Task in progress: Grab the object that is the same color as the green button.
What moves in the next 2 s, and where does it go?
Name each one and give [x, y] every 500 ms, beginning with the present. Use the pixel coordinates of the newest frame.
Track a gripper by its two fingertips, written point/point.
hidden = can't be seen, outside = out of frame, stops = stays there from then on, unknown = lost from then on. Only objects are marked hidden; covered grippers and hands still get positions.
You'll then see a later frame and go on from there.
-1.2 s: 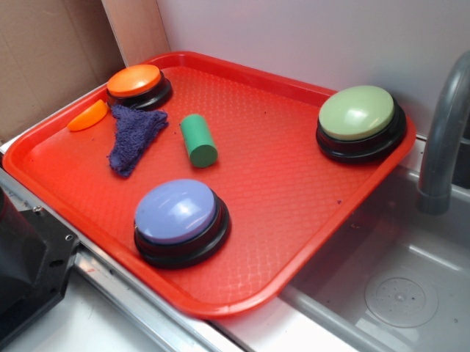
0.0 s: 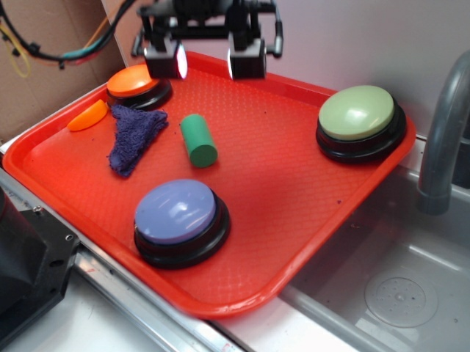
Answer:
robot's right gripper: [178, 77]/[242, 74] [175, 135]/[231, 123] [175, 137]/[230, 124] [185, 161]/[238, 153] [178, 124]/[220, 116]

